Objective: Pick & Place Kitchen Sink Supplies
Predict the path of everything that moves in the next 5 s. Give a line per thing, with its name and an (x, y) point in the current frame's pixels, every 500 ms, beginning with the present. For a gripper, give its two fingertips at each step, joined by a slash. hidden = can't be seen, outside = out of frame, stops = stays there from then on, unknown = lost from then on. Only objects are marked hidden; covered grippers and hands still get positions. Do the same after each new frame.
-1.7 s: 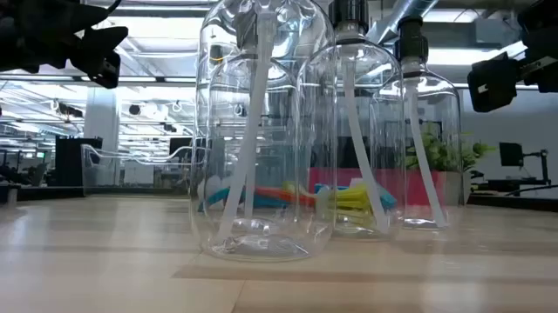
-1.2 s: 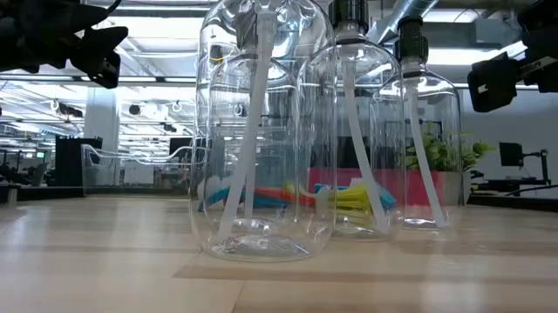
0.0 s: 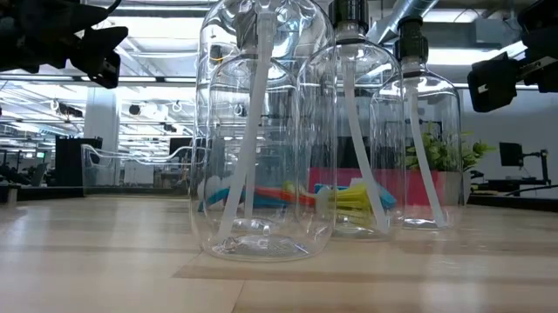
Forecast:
left black gripper: (127, 30)/(126, 34) (123, 40)/(122, 44) (119, 50)/(118, 54) (122, 30)/(119, 35) (129, 7)/(120, 7) (135, 1)/(118, 0) (137, 0)/(115, 0) (153, 0)/(126, 0) (163, 0)/(135, 0) (162, 0)/(133, 0) (155, 1)/(123, 0)
right black gripper: (473, 65)/(506, 52) (473, 65)/(506, 52) (473, 65)/(506, 52) (473, 65)/(506, 52) (456, 73)/(483, 55) (446, 45)/(469, 36) (462, 25)/(484, 31) (453, 22)/(474, 29) (445, 21)/(470, 21) (450, 29)/(479, 21) (448, 54)/(467, 38)

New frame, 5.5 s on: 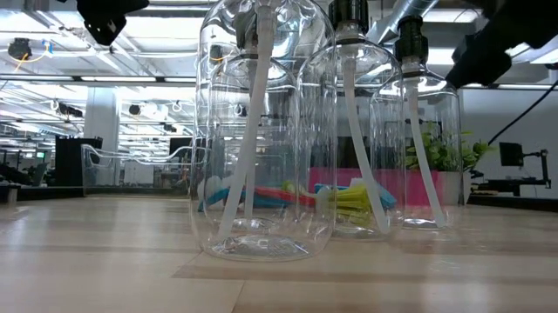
clear soap dispenser bottle: (415, 129) (415, 129) (415, 129) (415, 129) (417, 128) (422, 124) (424, 113) (414, 83) (391, 61) (358, 45) (346, 49)
clear soap dispenser bottle: (263, 117) (263, 117) (263, 117) (263, 117) (263, 117) (263, 117) (261, 117) (251, 117) stops
right black gripper: (446, 80)/(454, 56) (427, 73)/(442, 46) (410, 59)/(429, 46) (399, 48)/(421, 45) (397, 45)/(419, 43) (395, 43)/(418, 41) (390, 33)/(414, 31) (382, 6)/(407, 5) (367, 1)/(391, 1) outside outside

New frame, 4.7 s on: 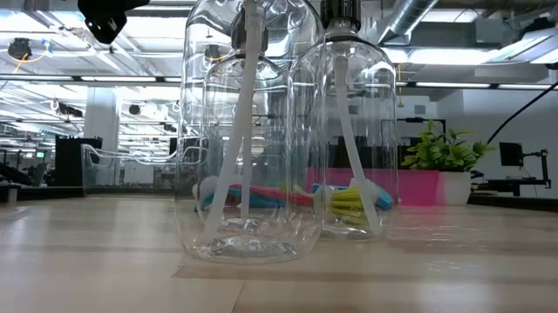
clear soap dispenser bottle: (346, 42) (346, 54) (346, 66) (346, 76) (347, 81) (348, 86) (353, 85) (363, 89) (362, 116) (345, 142) (337, 155)
right black gripper: outside outside outside (340, 36)/(354, 34) (339, 42)/(352, 40) (338, 48)/(351, 46) (343, 45)/(356, 43) (358, 49)/(370, 47) (360, 82)/(371, 80) (339, 110)/(350, 108) (331, 122)/(342, 121)

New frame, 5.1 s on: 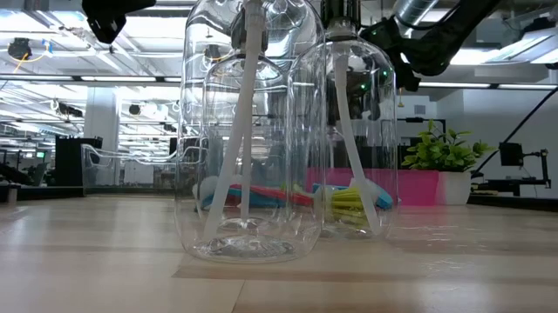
left black gripper: (156, 2)/(119, 0) (156, 2)/(119, 0) (156, 2)/(119, 0) (156, 2)/(119, 0) (156, 0)/(119, 0) (156, 0)/(119, 0) (156, 0)/(119, 0) (156, 0)/(119, 0) (157, 0)/(120, 0) (164, 0)/(128, 0) (142, 0)/(111, 0)
right black gripper: (330, 123)/(341, 123) (330, 124)/(341, 123) (329, 124)/(343, 123) (327, 124)/(346, 123) (325, 118)/(351, 117) (325, 117)/(352, 116) (327, 110)/(354, 110) (339, 77)/(365, 75) (367, 13)/(392, 7) (396, 14)/(419, 5) (416, 10)/(439, 0)

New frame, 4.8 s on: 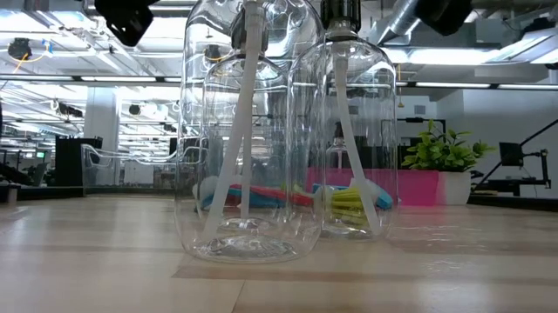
left black gripper: (160, 0)/(126, 0) (115, 0)/(87, 0) (71, 10)/(57, 10) (91, 33)/(59, 28) (89, 47)/(59, 35) (88, 57)/(59, 41) (88, 57)/(59, 41) stops
right black gripper: (416, 10)/(439, 0) outside outside (462, 0)/(484, 0) (457, 0)/(480, 0) (449, 0)/(472, 0) (415, 0)/(439, 0) (396, 0)/(419, 0) (398, 4)/(419, 2) (378, 13)/(399, 7) (359, 22)/(379, 11)

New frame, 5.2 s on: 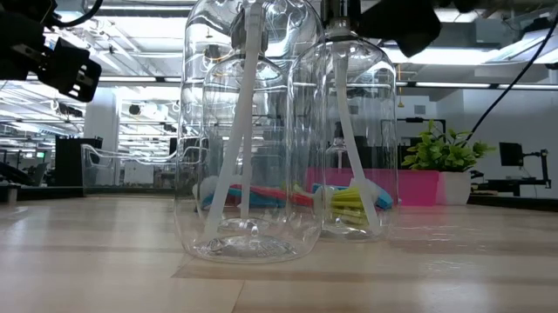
clear soap dispenser bottle: (343, 121) (343, 121) (343, 121) (342, 121) (341, 121) (356, 71) (375, 24) (354, 17) (346, 37) (354, 60) (358, 71)
right black gripper: (351, 26)/(371, 13) (330, 21)/(357, 14) (323, 17)/(352, 12) (324, 16)/(351, 12) (325, 16)/(350, 12) (331, 0)/(357, 0) outside outside (345, 0)/(358, 0) (352, 24)/(363, 24) (355, 36)/(366, 36)

